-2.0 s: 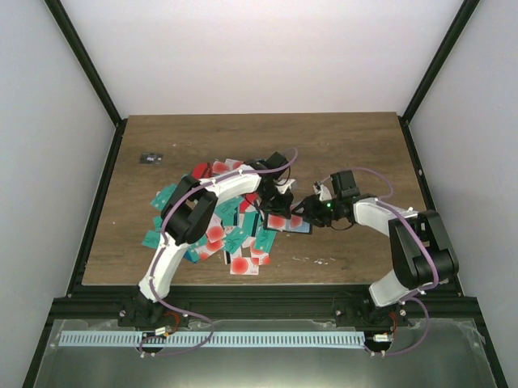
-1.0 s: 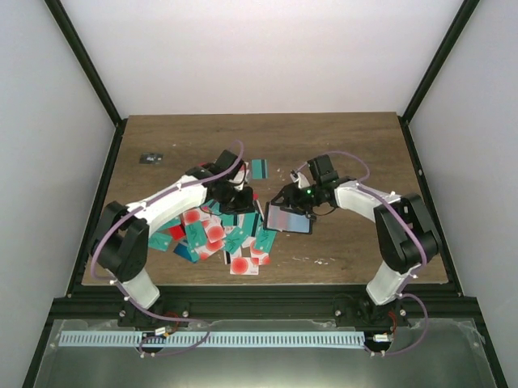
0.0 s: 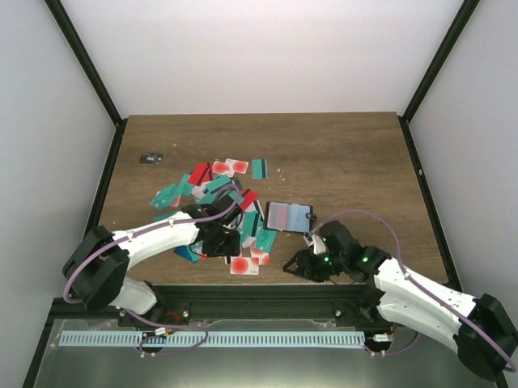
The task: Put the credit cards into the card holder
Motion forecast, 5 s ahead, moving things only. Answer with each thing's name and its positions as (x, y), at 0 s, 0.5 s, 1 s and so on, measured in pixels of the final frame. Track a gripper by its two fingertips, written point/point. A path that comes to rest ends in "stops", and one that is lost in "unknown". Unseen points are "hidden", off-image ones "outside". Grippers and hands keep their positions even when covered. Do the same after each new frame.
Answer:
white card with red circles: (244, 266) (245, 267) (248, 273) (252, 278) (254, 279) (254, 281) (255, 280) (267, 261) (283, 232) (298, 202) (306, 205)
robot's left gripper: (225, 254)/(240, 253) (232, 255)/(247, 256) (237, 260)/(249, 264) (240, 272)/(252, 275) (240, 275)/(252, 277) (240, 276)/(251, 279) (241, 278)/(251, 281) (233, 277)/(244, 280) (239, 224)/(254, 226) (241, 198)/(256, 199) (249, 193)/(261, 193)
robot's right gripper: (283, 269)/(294, 273) (286, 276)/(298, 281) (285, 283)/(297, 288) (270, 292)/(283, 299) (260, 283)/(272, 293) (253, 282)/(261, 292) (252, 282)/(254, 286) (254, 284)/(254, 285) (288, 234)/(288, 234) (301, 207)/(301, 207) (307, 209)/(307, 210)

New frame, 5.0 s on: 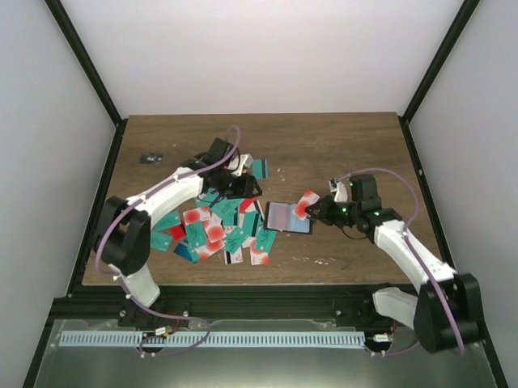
white card with red circles: (306, 205) (301, 210) (298, 213) (299, 211) (298, 206) (296, 201) (301, 204) (307, 207) (311, 213) (303, 211) (289, 209)
robot's left gripper: (250, 194)/(261, 193) (261, 206)/(268, 206) (263, 211)/(268, 211) (262, 212)/(267, 212) (271, 207)/(277, 208) (284, 203)/(290, 203) (291, 201)/(291, 201) (277, 201)/(285, 202) (264, 200)/(267, 201) (259, 209)/(262, 210) (261, 209)/(264, 210)
robot's right gripper: (307, 210)/(307, 210) (300, 218)/(301, 219) (299, 219)/(299, 219) (301, 215)/(301, 215) (308, 212)/(308, 212) (299, 206)/(299, 206) (298, 203)/(298, 204) (308, 211)/(308, 211) (313, 217)/(313, 217) (306, 215)/(306, 215) (291, 215)/(291, 215)

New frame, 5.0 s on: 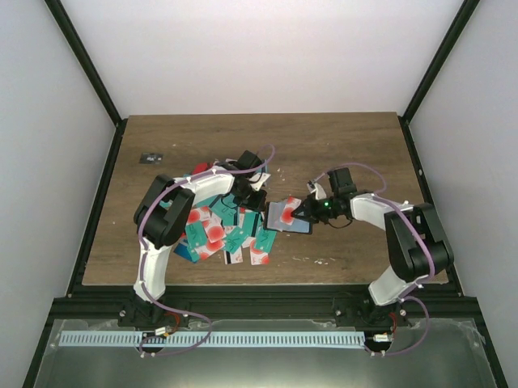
white card with red circles: (290, 210) (279, 192) (302, 197) (289, 200) (287, 198) (284, 199) (284, 200) (283, 200) stops
robot's left gripper: (261, 209)/(264, 210) (262, 210)/(264, 211) (260, 211)/(263, 211) (256, 193)/(264, 195) (266, 195)/(270, 195) (273, 199)/(274, 200) (274, 199)/(275, 199) (275, 193)/(276, 194) (274, 199)/(275, 200) (276, 198)/(276, 199) (279, 196)/(279, 196)
robot's right gripper: (292, 215)/(292, 215) (282, 197)/(282, 197) (304, 202)/(304, 202) (292, 205)/(293, 205) (291, 205)/(291, 205) (289, 206)/(289, 206) (288, 205)/(288, 205) (287, 207)/(287, 207) (286, 206)/(286, 206) (285, 207)/(285, 207) (283, 202)/(285, 201)

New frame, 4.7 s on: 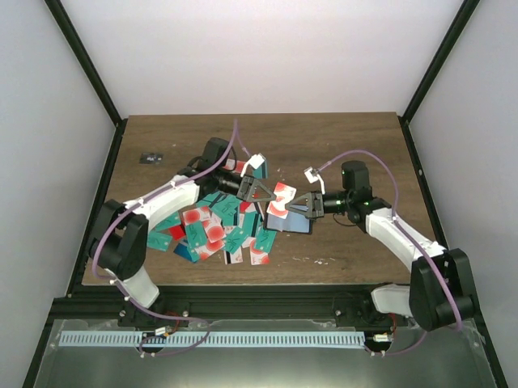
white card with red circles: (281, 200) (280, 207) (279, 214) (280, 219) (282, 220) (283, 219) (282, 218) stops
robot's left gripper: (276, 199)/(276, 199) (278, 193)/(278, 193) (274, 209)/(274, 209) (277, 216)/(277, 216) (277, 216)/(278, 216) (279, 216)/(279, 216) (279, 215)/(279, 215) (276, 213)/(276, 213) stops
robot's right gripper: (285, 207)/(285, 207) (288, 198)/(294, 198) (307, 207)/(317, 210) (309, 218)/(318, 222) (308, 220)/(316, 224) stops

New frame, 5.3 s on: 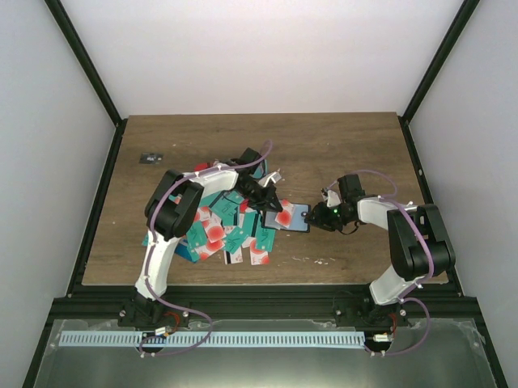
white card with red circles: (285, 213) (287, 214) (291, 215) (295, 216) (294, 216) (293, 217) (293, 217) (293, 217) (292, 214) (279, 213) (274, 215)
robot's left gripper: (281, 211)/(281, 211) (282, 212)/(283, 212) (287, 214)/(287, 214) (289, 217)/(292, 216) (280, 220)/(291, 218) (283, 218)/(284, 217) (286, 219)/(286, 219) (285, 220)/(285, 220) (285, 220)/(285, 220) (266, 196)/(270, 196) (239, 208)/(244, 207)
robot's right gripper: (305, 221)/(312, 223) (305, 221)/(311, 224) (305, 221)/(310, 224) (304, 222)/(308, 224) (305, 220)/(312, 224) (302, 223)/(308, 228) (299, 219)/(304, 225) (297, 222)/(302, 227) (292, 218)/(297, 223) (280, 208)/(286, 213) (261, 207)/(268, 211)

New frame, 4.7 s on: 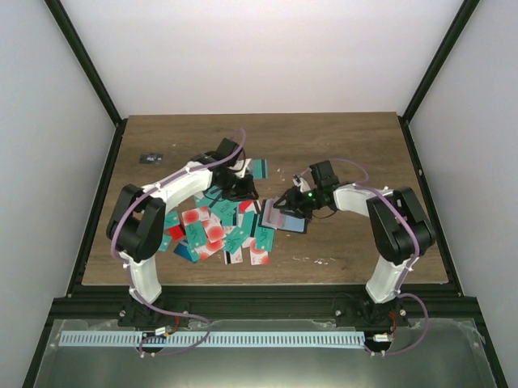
robot's left gripper: (254, 199)/(258, 198) (235, 210)/(242, 210) (224, 229)/(234, 229) (205, 221)/(214, 220) (207, 227)/(208, 226) (209, 228)/(209, 228) (211, 227)/(211, 227) (210, 232)/(210, 232) (212, 235)/(212, 235) (204, 232)/(205, 231) (206, 244)/(207, 243)
robot's right gripper: (274, 206)/(280, 211) (261, 205)/(268, 210) (273, 226)/(282, 230) (250, 232)/(259, 234) (224, 228)/(233, 232) (219, 224)/(228, 228) (214, 226)/(223, 231) (214, 228)/(222, 234) stops

